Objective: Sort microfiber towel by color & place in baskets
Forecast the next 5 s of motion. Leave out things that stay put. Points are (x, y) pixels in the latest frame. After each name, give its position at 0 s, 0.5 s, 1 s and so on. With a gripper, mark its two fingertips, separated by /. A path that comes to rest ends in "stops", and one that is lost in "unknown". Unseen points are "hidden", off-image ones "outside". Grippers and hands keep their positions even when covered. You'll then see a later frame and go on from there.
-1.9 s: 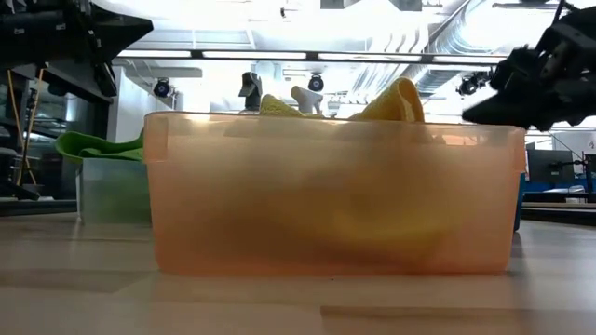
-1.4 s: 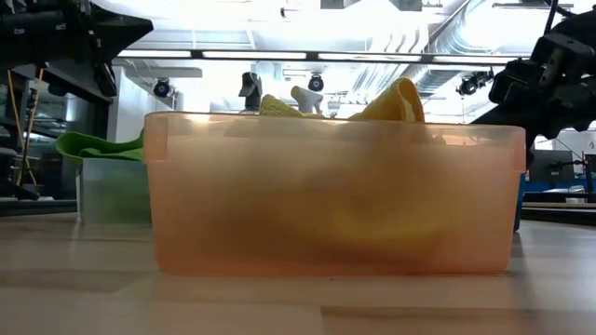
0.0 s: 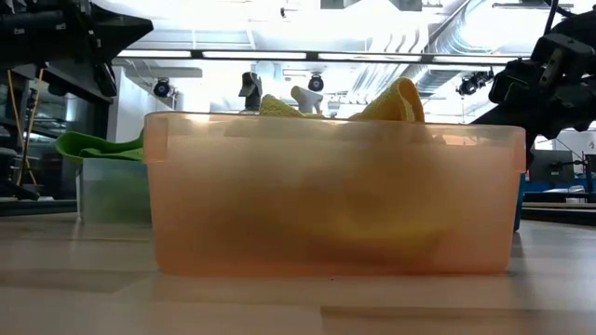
robot's left gripper: (153, 26)/(153, 26) (153, 26)/(153, 26) (153, 26)/(153, 26) (153, 26)/(153, 26) (153, 26)/(153, 26) (150, 27)/(150, 27) (127, 61)/(127, 61) (131, 67)/(131, 67) stops
robot's right gripper: (466, 132)/(466, 132) (466, 132)/(466, 132) (466, 132)/(466, 132) (466, 132)/(466, 132) (466, 132)/(466, 132) (466, 131)/(466, 132) (466, 132)/(466, 132) (466, 132)/(466, 132) (466, 132)/(466, 132) (466, 131)/(466, 132) (472, 77)/(472, 77)

